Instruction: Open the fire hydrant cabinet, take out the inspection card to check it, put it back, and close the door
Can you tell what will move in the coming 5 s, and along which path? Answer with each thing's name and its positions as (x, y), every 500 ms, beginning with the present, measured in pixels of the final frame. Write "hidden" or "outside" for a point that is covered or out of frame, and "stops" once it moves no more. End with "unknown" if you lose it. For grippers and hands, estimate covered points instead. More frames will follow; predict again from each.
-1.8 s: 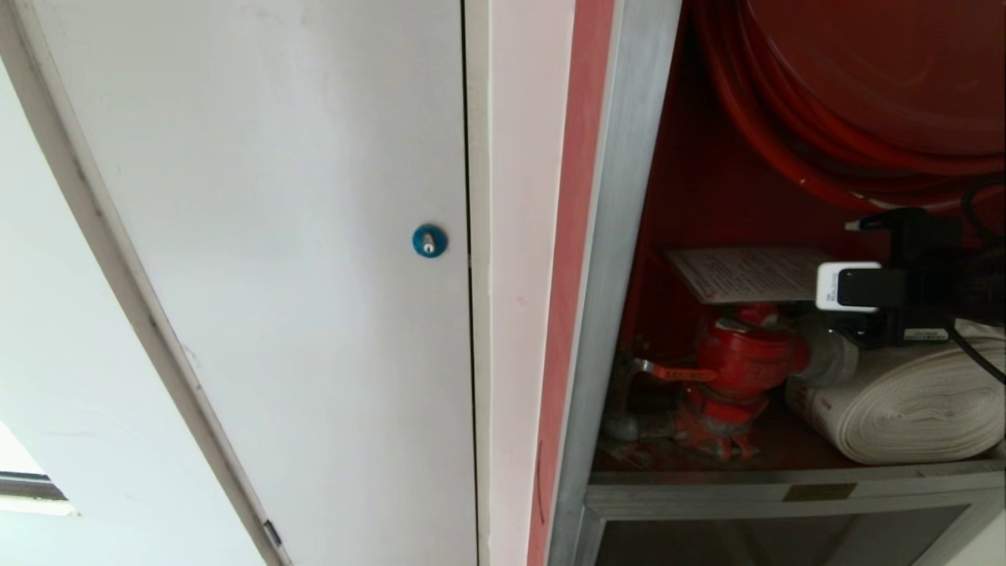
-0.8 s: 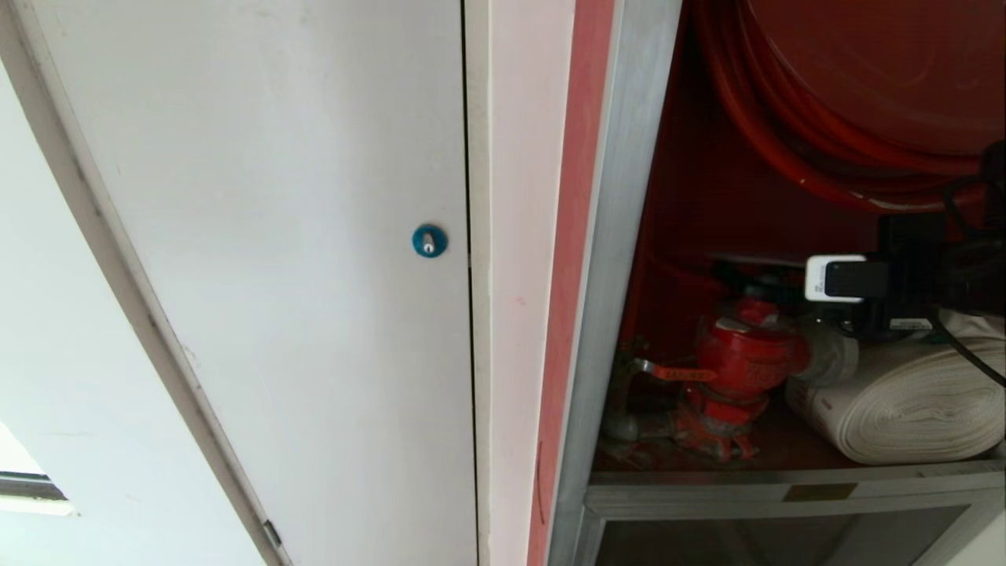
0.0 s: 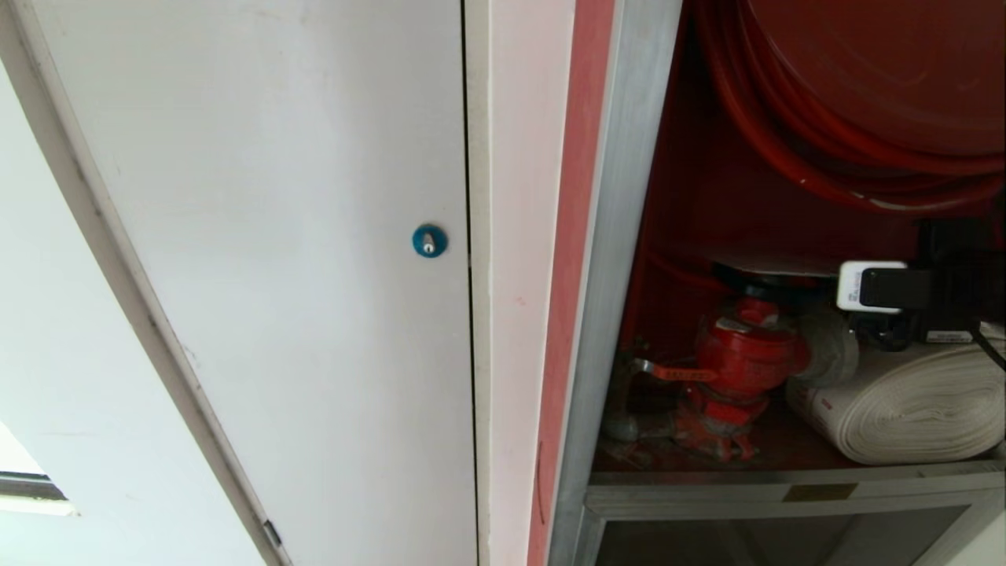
inspection card in clear sleeve: (817, 266) (839, 290) (887, 285) (955, 240) (999, 269) (995, 369) (923, 275) (712, 248) (650, 282) (630, 322) (618, 364)
robot's right gripper: (889, 276) (944, 291) outside outside outside outside (972, 532) (737, 453) (676, 498) (663, 537) outside

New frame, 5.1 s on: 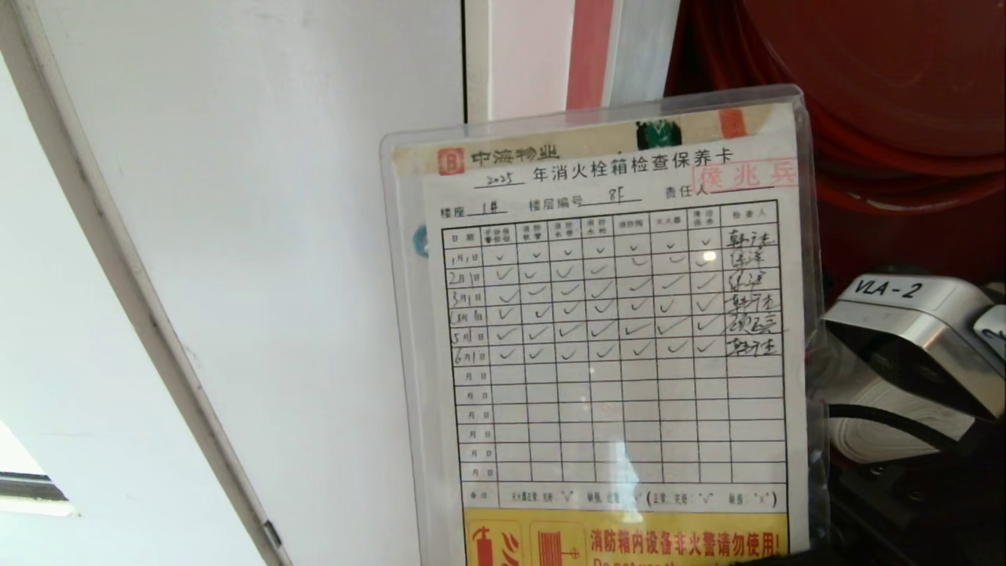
inspection card in clear sleeve: (616, 369) (644, 355) (718, 343) (793, 343) (857, 344) (882, 317) (934, 302) (966, 283) (964, 247) (926, 243) (876, 260)
robot's right gripper: outside outside outside outside outside (859, 534) (929, 510) (977, 459) outside outside outside

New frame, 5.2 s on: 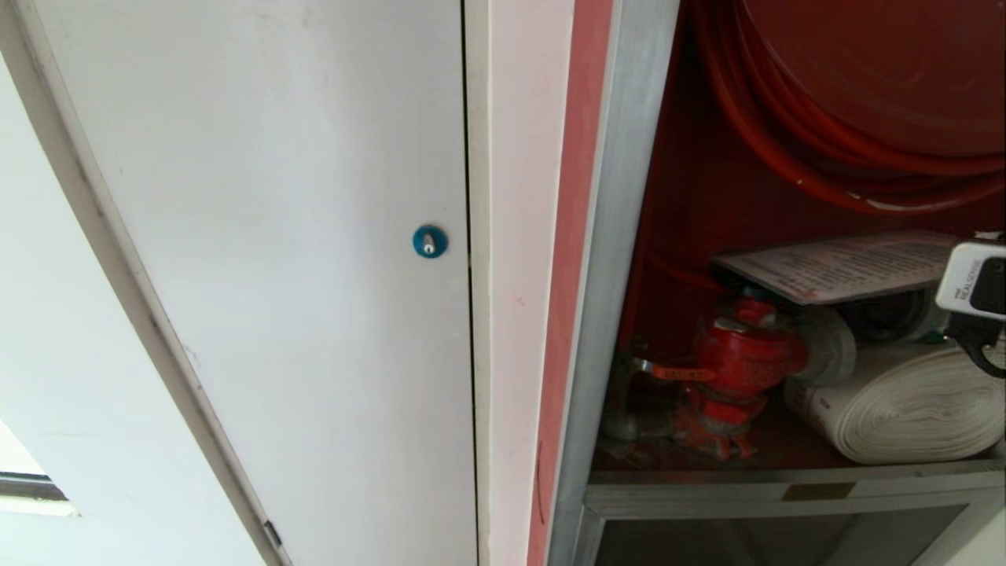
inspection card in clear sleeve: (857, 266) (832, 247) (811, 265) (801, 264) (797, 267) (797, 273) (798, 280) stops
robot's right gripper: (1004, 253) (942, 239) (916, 262) (894, 254) (884, 265) (887, 265) (893, 272) (911, 298) (946, 327) outside outside

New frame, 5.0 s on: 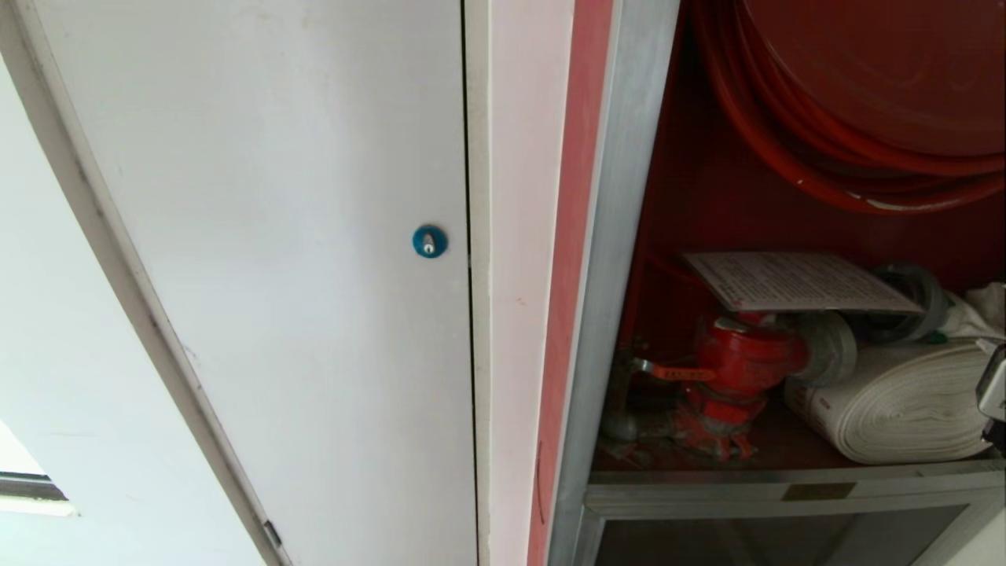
robot's right gripper: outside (1002, 341) (964, 334) (999, 303) outside outside outside outside outside stops

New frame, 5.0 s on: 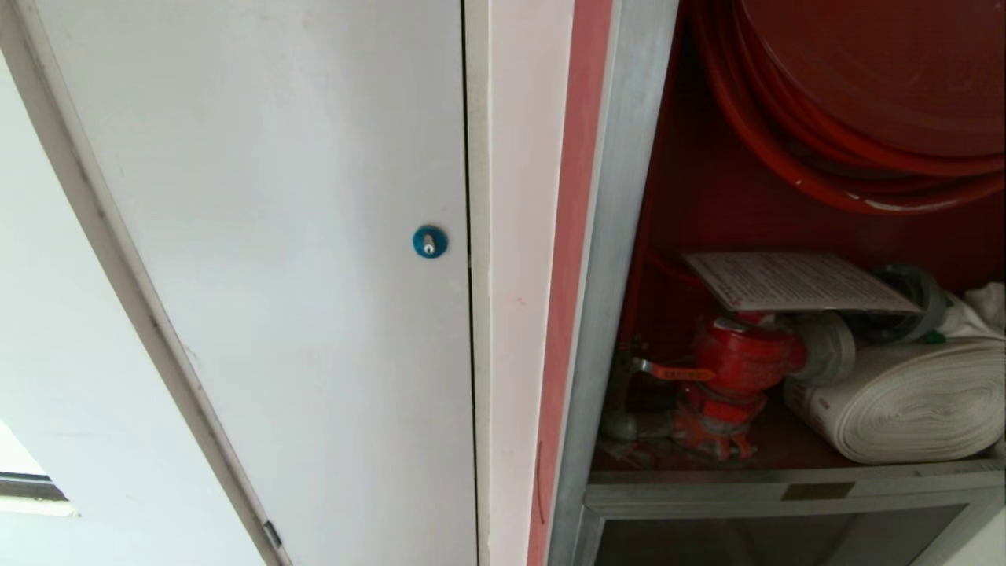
inspection card in clear sleeve: (798, 281) (798, 281) (798, 281) (798, 281) (765, 259) (723, 233) (693, 215) (670, 199) (657, 189) (652, 186) (649, 184)
frosted glass cabinet door: hidden hidden hidden hidden (1000, 421) (991, 329) (980, 267) (969, 227) (960, 208) (955, 201) (953, 198)

